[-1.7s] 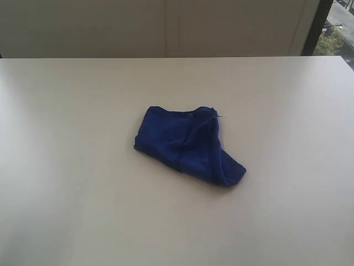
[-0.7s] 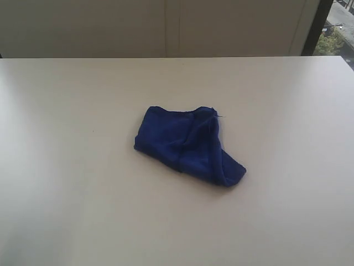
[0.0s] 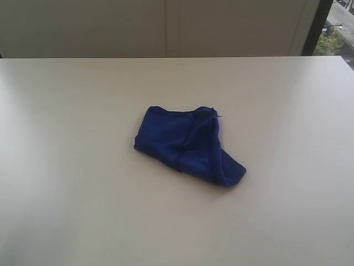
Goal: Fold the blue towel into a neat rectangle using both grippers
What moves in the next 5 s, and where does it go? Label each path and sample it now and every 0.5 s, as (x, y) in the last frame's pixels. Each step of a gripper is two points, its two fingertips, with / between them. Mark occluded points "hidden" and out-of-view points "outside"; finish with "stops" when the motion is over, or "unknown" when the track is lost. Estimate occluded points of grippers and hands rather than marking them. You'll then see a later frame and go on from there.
robot's right gripper: outside (306, 113)/(306, 113) (210, 109)/(222, 114) (208, 112)/(208, 112) (206, 108)/(206, 108) (208, 115)/(208, 116) (160, 117)/(160, 117) (169, 110)/(169, 110) (149, 143)/(149, 143) (206, 103)/(207, 103) (215, 121)/(216, 121)

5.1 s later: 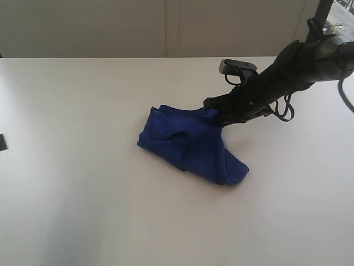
robot's left gripper: outside (110, 115)/(112, 114) (160, 119)/(162, 118) (153, 130)/(172, 120) (150, 138)/(170, 128) (151, 142)/(170, 131) (158, 127)/(176, 116) (151, 143)/(171, 135) (151, 136)/(171, 125) (157, 142)/(176, 130) (168, 134)/(185, 120)

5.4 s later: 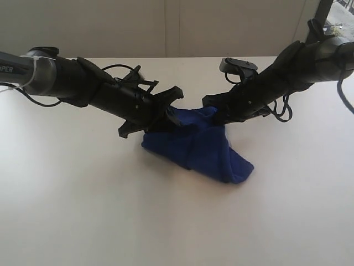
blue towel: (196, 144) (196, 142) (183, 119) (197, 134) (182, 185) (174, 193) (171, 185) (169, 169) stops
robot's left gripper: (173, 130)/(182, 122) (163, 124)/(165, 123) (73, 84)/(75, 85) outside outside outside (29, 119)/(31, 119) (25, 106)/(27, 106) (33, 122)/(35, 122) (23, 122)/(50, 121) (4, 94)/(28, 93)
robot's right gripper: (214, 122)/(214, 123) (217, 116)/(217, 116) (263, 69)/(264, 69) (318, 52)/(319, 52) outside (339, 104)/(339, 104) (297, 111)/(298, 111) (303, 109)/(303, 109) (289, 115)/(289, 115) (280, 114)/(297, 115) (310, 95)/(322, 95)

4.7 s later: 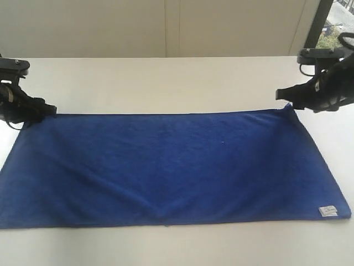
blue towel: (168, 168) (168, 168) (168, 168) (168, 168) (168, 168) (168, 168) (168, 168) (176, 165) stops
robot's left gripper: (17, 114)/(48, 113) (11, 95)/(14, 95) (50, 105)/(52, 105) (47, 113)/(48, 113) (36, 103)/(37, 103) (39, 115)/(41, 116) (37, 116)/(39, 116) (32, 94)/(34, 95) (12, 84)/(14, 84) outside outside
robot's right gripper: (294, 105)/(315, 106) (301, 96)/(301, 96) (284, 107)/(284, 107) (292, 115)/(293, 115) (293, 116)/(293, 116) (293, 116)/(293, 116) (294, 116)/(294, 116) (304, 116)/(305, 116) (313, 94)/(313, 94) (350, 93)/(350, 93) outside

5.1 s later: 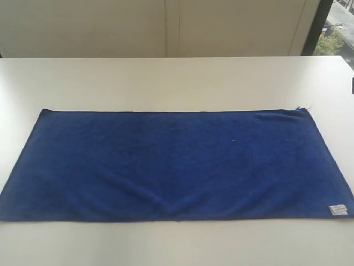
blue towel: (176, 165) (176, 165) (176, 165) (197, 164) (217, 163) (216, 163) (181, 162) (157, 157) (146, 160) (144, 164) (144, 164)
robot's right gripper: outside (330, 141)/(331, 141) (313, 147)/(335, 147) (313, 155)/(329, 156) (348, 151)/(349, 151) outside (247, 73)/(248, 73) (174, 50)/(175, 50) (95, 155)/(96, 155) (79, 127)/(107, 116) (193, 106)/(194, 106)

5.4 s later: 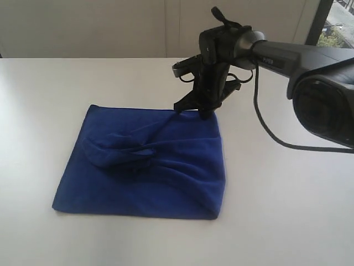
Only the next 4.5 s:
blue towel: (144, 164) (171, 157) (194, 169) (208, 176) (208, 176) (206, 171) (204, 161) (204, 156) stops
robot's right gripper: (204, 117)/(204, 117) (240, 127)/(241, 127) (276, 164)/(276, 164) (287, 170)/(287, 170) (146, 142)/(146, 142) (141, 147)/(141, 147) (155, 117)/(155, 117) (155, 79)/(155, 79) (245, 100)/(246, 100) (237, 105)/(237, 105)

